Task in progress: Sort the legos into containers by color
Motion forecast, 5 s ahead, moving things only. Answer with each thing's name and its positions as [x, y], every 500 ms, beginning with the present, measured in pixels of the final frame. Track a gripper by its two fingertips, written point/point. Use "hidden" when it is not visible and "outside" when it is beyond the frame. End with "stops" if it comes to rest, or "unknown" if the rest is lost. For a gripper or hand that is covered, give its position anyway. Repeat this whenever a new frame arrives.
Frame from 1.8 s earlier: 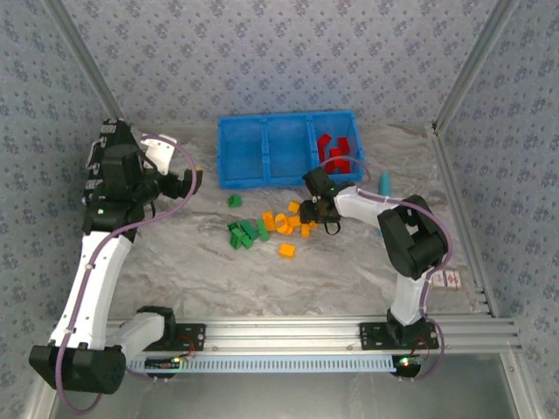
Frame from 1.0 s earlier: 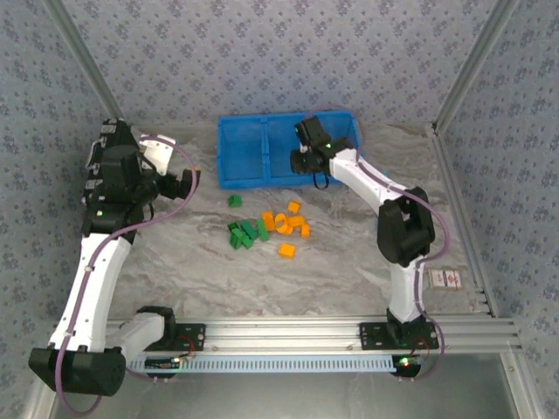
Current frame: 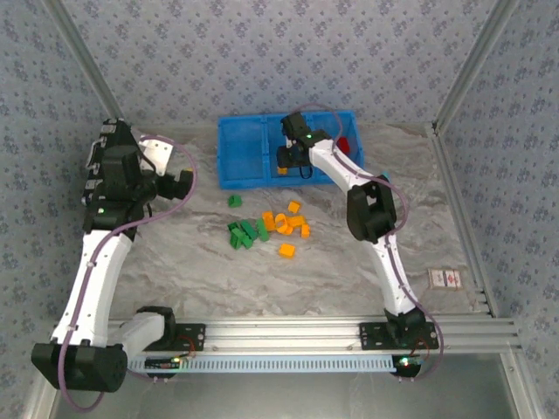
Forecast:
small orange lego brick: [293, 207] [293, 207] [293, 207] [293, 207] hidden hidden hidden [290, 169] [297, 175] [297, 175] hidden
robot's left gripper: [154, 158]/[189, 170] [145, 157]/[183, 170] stops
robot's right gripper: [284, 161]/[296, 160] [283, 180]/[300, 179] [288, 196]/[308, 197] [290, 204]/[306, 205] [295, 203]/[303, 204] [287, 150]/[296, 151] [284, 154]/[296, 154] [282, 167]/[296, 165] [275, 203]/[293, 200] [273, 223]/[291, 218] [278, 225]/[293, 221]

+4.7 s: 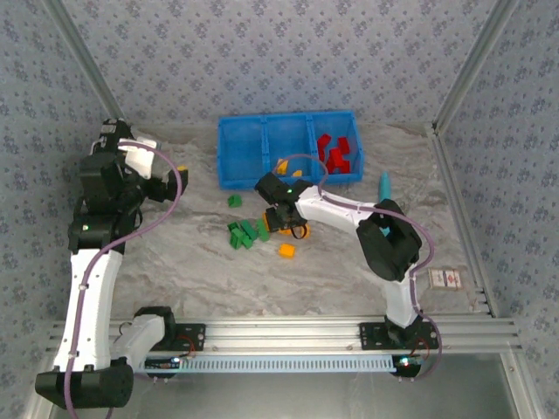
rounded orange lego piece: [283, 224] [285, 216] [287, 207] [288, 202] hidden [298, 159] hidden [300, 158] stops
long orange lego brick: hidden hidden hidden [300, 219] [300, 219] [300, 219] [300, 219] [300, 219] hidden hidden [300, 208]
robot's right gripper: [277, 224]/[293, 221] [280, 222]/[292, 219] [285, 216]/[292, 214] [288, 186]/[293, 185] [292, 152]/[298, 151] [289, 158]/[300, 155] [292, 195]/[309, 190] [292, 212]/[317, 205] [292, 219]/[314, 213] [295, 218]/[311, 214] [297, 214]/[312, 211]

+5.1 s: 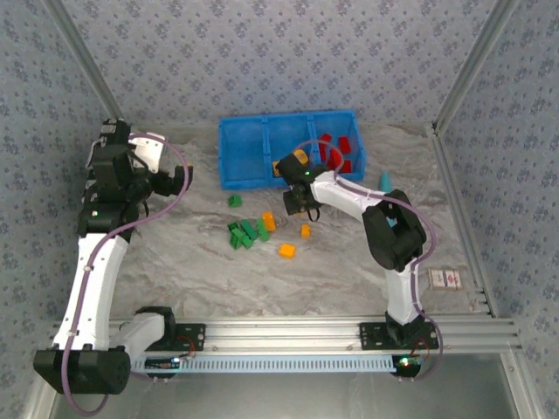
long orange lego brick: [300, 208] [295, 189] [290, 170] hidden hidden [289, 171] [289, 171] [289, 171] hidden hidden hidden
small orange lego brick: [305, 230] [305, 230] [305, 230] [305, 230] [305, 230] [305, 230] [307, 230] [304, 201] [299, 175] [295, 163] [292, 152]
robot's left gripper: [151, 155]/[187, 165] [146, 157]/[181, 165] [140, 158]/[175, 165] [138, 154]/[175, 162] [139, 153]/[179, 164] [139, 155]/[179, 168] [153, 142]/[191, 161] [158, 116]/[195, 139] [182, 121]/[210, 144] [183, 123]/[210, 143] [189, 132]/[213, 155]
robot's right gripper: [295, 207]/[309, 203] [282, 157]/[295, 154] [282, 158]/[300, 153] [286, 173]/[307, 167] [296, 221]/[318, 218] [299, 229]/[316, 227] [304, 227]/[312, 226] [306, 204]/[312, 204] [289, 149]/[295, 149] [283, 153]/[295, 153] [277, 184]/[292, 180]

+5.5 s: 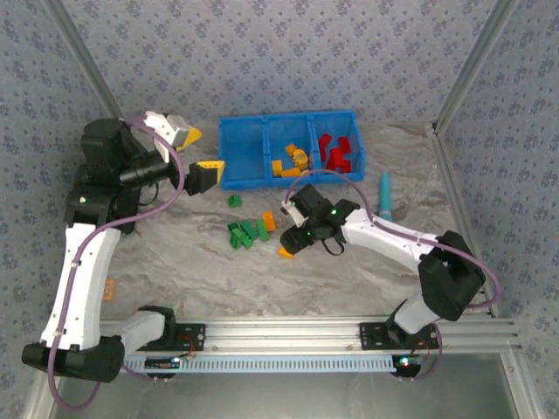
square orange lego brick: [286, 251] hidden hidden hidden hidden hidden hidden [288, 159] stops
robot's left gripper: [201, 135]/[223, 163] [204, 139]/[225, 167] [205, 140]/[225, 167] [194, 136]/[216, 159] [188, 136]/[211, 156] [188, 138]/[211, 155] [187, 135]/[210, 154] [192, 135]/[215, 156] [199, 141]/[219, 167] stops
robot's right gripper: [288, 242]/[306, 230] [281, 260]/[298, 244] [279, 254]/[291, 242] [287, 230]/[294, 224] [281, 160]/[289, 156] [280, 162]/[291, 157] [275, 166]/[288, 158] [261, 203]/[277, 195] [267, 210]/[288, 207] [266, 214]/[286, 212] [267, 217]/[281, 216]

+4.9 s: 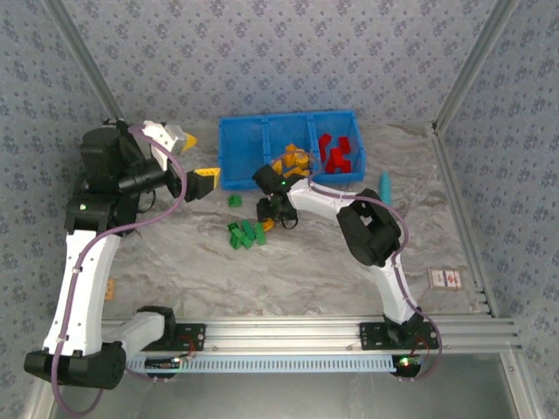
long orange lego brick: [268, 223] [274, 224] [305, 179] [296, 165] stops
robot's left gripper: [196, 142]/[218, 170] [196, 142]/[218, 170] [195, 143]/[218, 170] [196, 143]/[219, 166] [201, 151]/[227, 161] [221, 196]/[243, 196] [223, 205]/[243, 204] [227, 196]/[242, 196] [230, 199]/[240, 199] [228, 194]/[237, 194] [238, 135]/[247, 135]
robot's right gripper: [266, 217]/[283, 216] [271, 218]/[277, 218] [301, 172]/[307, 172] [291, 158]/[298, 158] [287, 157]/[302, 156] [295, 152]/[314, 147] [313, 171]/[333, 165] [315, 184]/[335, 177] [315, 184]/[335, 178] [318, 185]/[338, 179] [308, 198]/[327, 192]

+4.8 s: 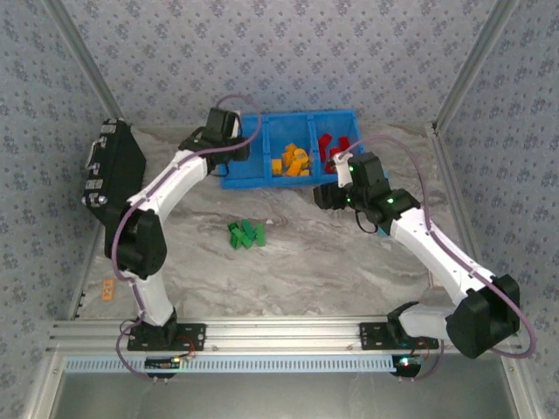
long green lego brick: [259, 235] [259, 235] [259, 235] [259, 235] [259, 235] [262, 235] [272, 235] [272, 208] [255, 165] [248, 164] [237, 162]
robot's left gripper: [234, 148]/[243, 148] [238, 150]/[247, 150] [239, 151]/[253, 150] [237, 151]/[251, 150] [211, 122]/[230, 123] [190, 157]/[213, 163] [185, 178]/[208, 184] [176, 199]/[200, 205] [173, 206]/[199, 216] [179, 206]/[205, 217] [180, 206]/[206, 217]
robot's right gripper: [317, 191]/[337, 186] [283, 212]/[301, 204] [258, 236]/[274, 227] [251, 241]/[267, 232] [255, 236]/[271, 229] [258, 231]/[268, 228] [267, 231]/[272, 229] [272, 207]/[276, 206] [250, 149]/[254, 148] [246, 159]/[253, 157] [243, 161]/[252, 159]

